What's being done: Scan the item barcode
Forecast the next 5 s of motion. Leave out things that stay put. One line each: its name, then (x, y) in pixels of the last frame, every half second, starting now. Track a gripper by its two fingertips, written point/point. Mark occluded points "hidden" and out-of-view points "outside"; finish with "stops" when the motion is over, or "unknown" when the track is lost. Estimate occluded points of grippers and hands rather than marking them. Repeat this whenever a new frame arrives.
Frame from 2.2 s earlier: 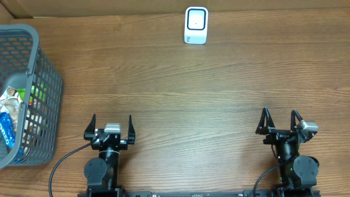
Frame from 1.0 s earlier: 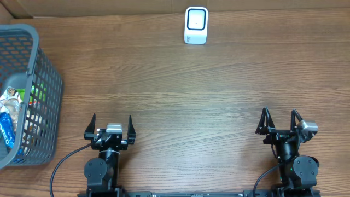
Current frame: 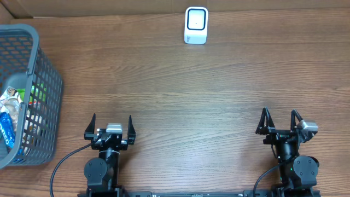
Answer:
robot's left gripper: (97, 115)/(127, 116) (97, 115)/(127, 116) (97, 115)/(127, 116) (97, 115)/(127, 116) (94, 115)/(124, 116) (102, 111)/(132, 116) (101, 98)/(134, 110) (98, 54)/(131, 67) (90, 44)/(124, 49) outside/(17, 44) outside/(3, 63)
robot's right gripper: (264, 109)/(292, 111) (264, 109)/(292, 111) (264, 109)/(292, 111) (268, 108)/(295, 111) (268, 108)/(295, 111) (265, 108)/(292, 110) (266, 97)/(295, 98) (270, 71)/(304, 73) (253, 66)/(283, 65) (252, 68)/(281, 68) (251, 69)/(280, 68)

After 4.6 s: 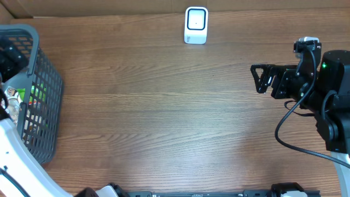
beige and brown snack pouch: (12, 108) (12, 108) (12, 108) (12, 108) (12, 108) (12, 108) (12, 108) (12, 108) (5, 103) (5, 86) (42, 56)
robot's left gripper: outside/(9, 49) outside/(2, 64) outside outside/(15, 83) (11, 112)/(28, 93) (19, 117)/(31, 104) (16, 121)/(30, 107) (25, 121)/(25, 120) outside outside (49, 45)/(49, 45)

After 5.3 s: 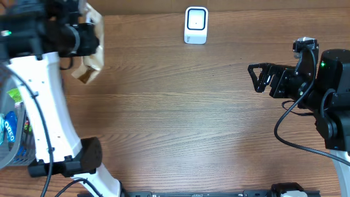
beige and brown snack pouch: (89, 44) (118, 82) (126, 94) stops
robot's left gripper: (92, 44)/(93, 44) (120, 77)/(120, 77) (115, 91)/(137, 88) (50, 38)/(86, 25) outside (1, 102)/(20, 79) (13, 105)/(33, 85) (18, 105)/(38, 86) outside outside/(15, 80) outside
robot's right gripper: (248, 69)/(276, 70) (247, 69)/(275, 70) (245, 69)/(271, 70) (244, 68)/(270, 70) (243, 68)/(269, 70) (244, 68)/(269, 70) (244, 68)/(269, 70) (244, 68)/(269, 71) (244, 68)/(269, 71) (243, 68)/(269, 71) (241, 68)/(265, 71)

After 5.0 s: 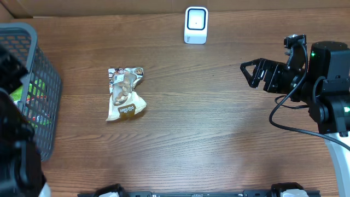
green candy bag: (27, 103) (27, 103) (27, 103) (27, 103) (31, 102) (28, 97) (27, 93) (26, 91) (26, 91) (27, 90) (28, 88)
robot's left gripper: outside outside outside/(5, 80) (21, 111)/(38, 95) (34, 106)/(41, 101) (38, 104)/(38, 104) outside outside (16, 100)/(36, 81) (34, 110)/(50, 95) (42, 103)/(42, 103)

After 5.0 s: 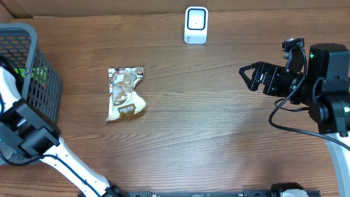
green candy bag: (28, 88) (25, 85) (28, 95) (23, 92) (12, 91) (13, 97) (23, 106) (33, 116) (35, 116) stops
robot's left gripper: (42, 103)/(42, 103) (26, 98)/(27, 97) (26, 100)/(26, 100) (18, 93)/(18, 93) outside outside outside outside outside/(1, 90) (26, 128)/(39, 107) (39, 112)/(39, 112)
robot's right gripper: (240, 72)/(264, 75) (240, 72)/(264, 75) (240, 71)/(264, 75) (240, 71)/(264, 74) (238, 62)/(262, 65) (237, 63)/(261, 66) (236, 65)/(259, 68) (236, 68)/(259, 72) (236, 69)/(259, 73) stops

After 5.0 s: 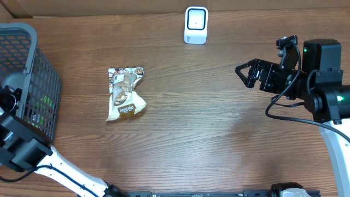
beige and brown snack pouch: (126, 94) (126, 94) (126, 94) (126, 94) (126, 94) (126, 94) (126, 94) (132, 89) stops
green candy bag: (36, 115) (36, 118) (36, 118) (37, 117) (37, 117) hidden (78, 66) (94, 101) (97, 110) stops
robot's left gripper: (39, 112)/(39, 112) outside outside/(20, 91) (30, 131)/(46, 108) (44, 122)/(44, 121) outside (57, 68)/(57, 68) (99, 93)/(112, 89) (74, 61)/(100, 52) outside/(5, 88) (4, 120)/(20, 100)

